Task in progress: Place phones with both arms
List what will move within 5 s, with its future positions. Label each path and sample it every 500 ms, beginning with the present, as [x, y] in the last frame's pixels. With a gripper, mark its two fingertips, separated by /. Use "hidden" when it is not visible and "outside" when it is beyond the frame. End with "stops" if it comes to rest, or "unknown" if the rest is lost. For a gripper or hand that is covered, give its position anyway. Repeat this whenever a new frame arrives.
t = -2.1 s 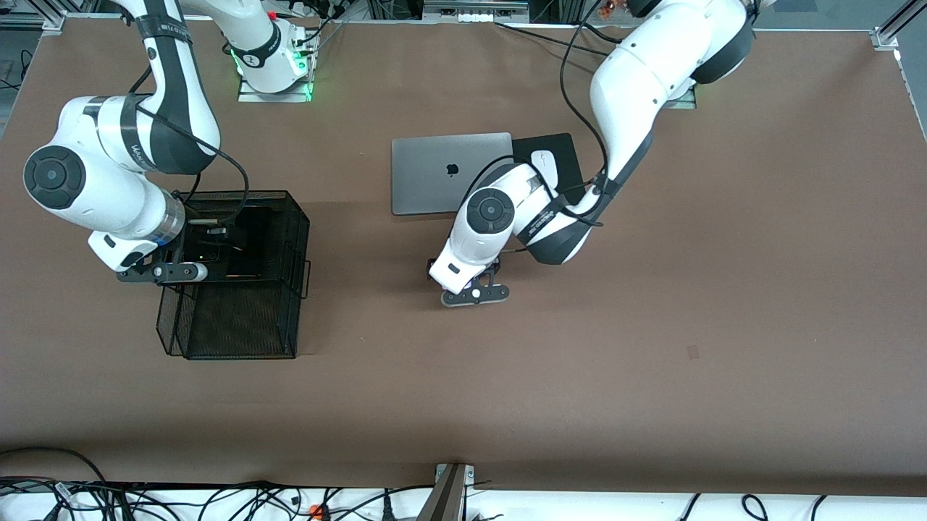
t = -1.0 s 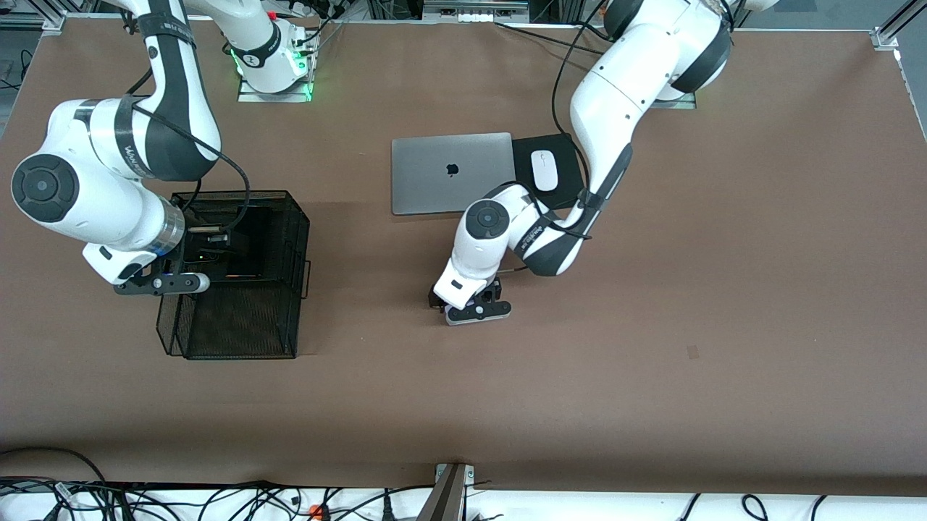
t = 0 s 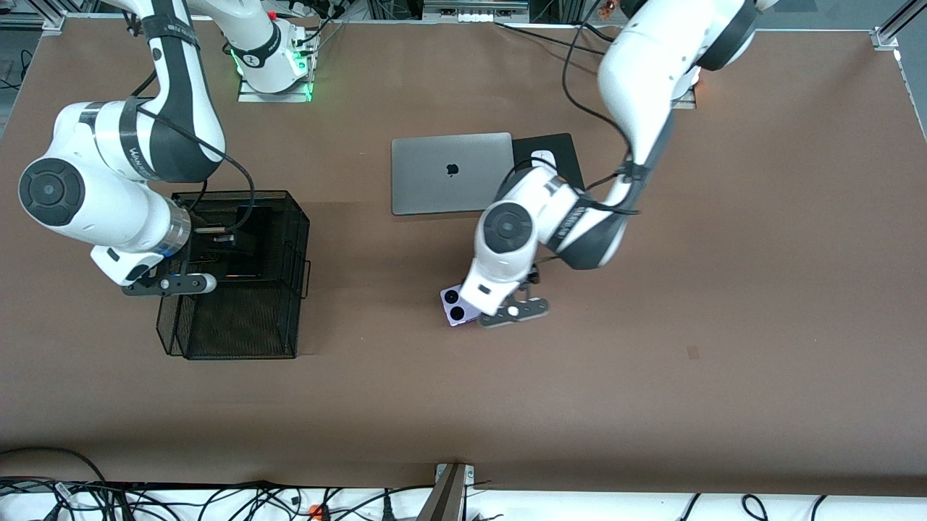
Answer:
robot's left gripper: [477, 295]/[518, 285] [564, 292]/[609, 287] [676, 297]/[726, 293] [763, 281]/[816, 275] [786, 241]/[845, 238] [802, 211]/[863, 211] [785, 186]/[845, 188] [775, 182]/[833, 185] stops
robot's right gripper: [202, 253]/[249, 251] [301, 274]/[346, 264] [406, 298]/[447, 290] [438, 303]/[476, 291] [440, 308]/[476, 295] [443, 314]/[478, 300] stops

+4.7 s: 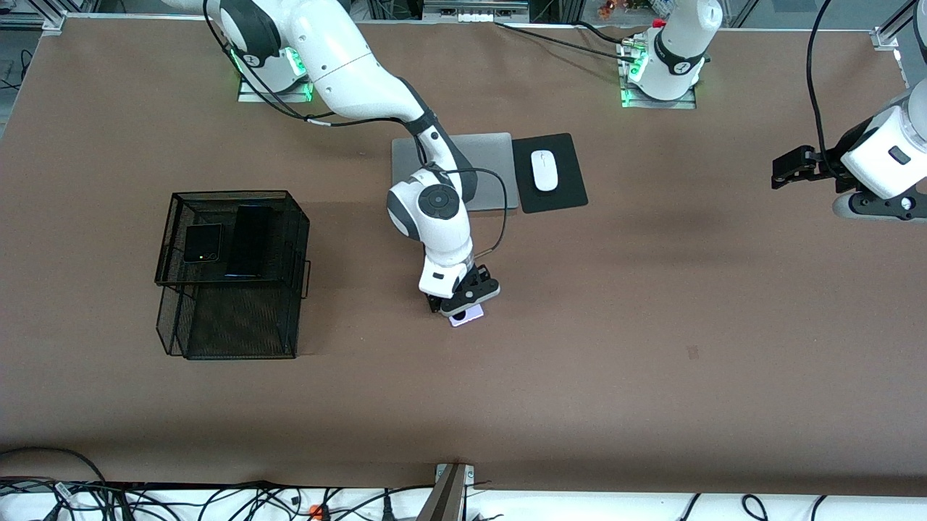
lavender flip phone: [462, 304] [459, 307] [411, 318] [309, 325] [241, 322] [227, 318] stops
robot's left gripper: [775, 183]/[833, 186] [769, 182]/[828, 186] [764, 182]/[823, 186] [764, 182]/[822, 186] [768, 182]/[828, 186] [770, 182]/[830, 186] [772, 184]/[833, 188] [774, 184]/[835, 188] [771, 185]/[831, 189] [766, 192]/[825, 196] [779, 201]/[841, 207]
robot's right gripper: [446, 314]/[477, 300] [446, 315]/[475, 302] [395, 322]/[431, 313] [286, 332]/[327, 325] [204, 327]/[245, 324] [211, 312]/[248, 311] [208, 311]/[244, 312] [205, 312]/[246, 314] [193, 291]/[236, 292] [148, 239]/[196, 238] [121, 227]/[171, 229]

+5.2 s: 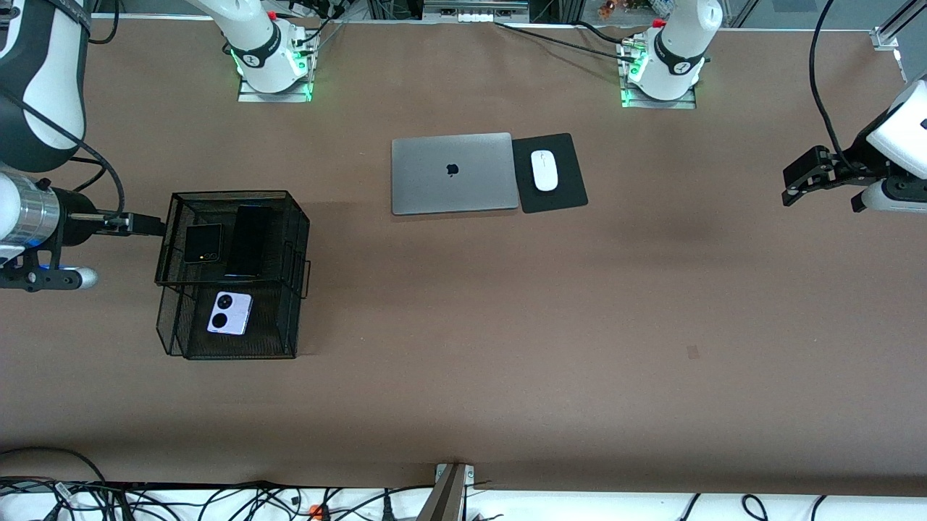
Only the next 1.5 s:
robot's right gripper: [114, 228]/[163, 230] [105, 243]/[156, 246] stops

